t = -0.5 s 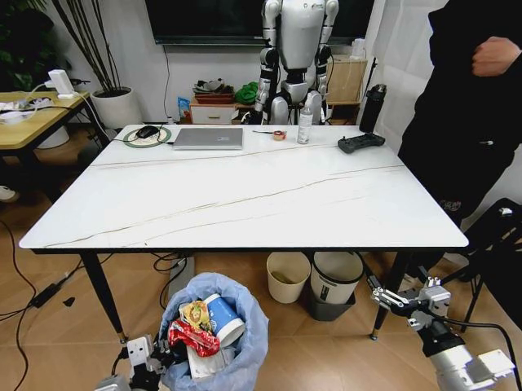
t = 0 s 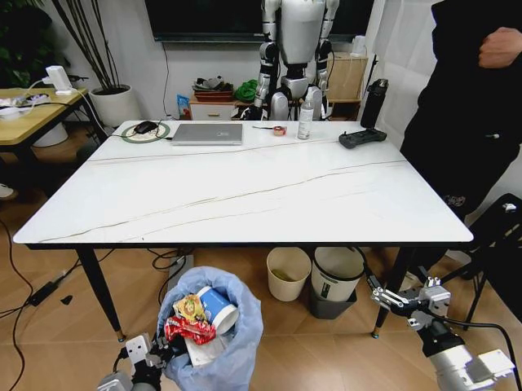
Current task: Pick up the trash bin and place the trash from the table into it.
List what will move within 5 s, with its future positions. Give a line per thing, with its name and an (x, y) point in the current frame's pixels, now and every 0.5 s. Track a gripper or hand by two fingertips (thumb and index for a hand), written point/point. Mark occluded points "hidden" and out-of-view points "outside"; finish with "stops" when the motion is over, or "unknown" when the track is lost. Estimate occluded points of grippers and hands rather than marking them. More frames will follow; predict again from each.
trash bin with blue liner: (210, 331) (206, 338) (201, 345) stops
human hand: (487, 37)/(491, 42) (491, 32)/(495, 38) (495, 27)/(499, 33) (506, 16)/(509, 23) outside outside outside outside outside outside outside
robot's left gripper: (164, 327)/(164, 327) (164, 335)/(164, 334) (162, 346)/(162, 346) (163, 346)/(163, 346) (166, 345)/(166, 345) (165, 346)/(166, 346) (165, 348)/(166, 348) (165, 348)/(165, 348) (164, 351)/(164, 351) (155, 354)/(167, 347) (135, 355)/(163, 342)

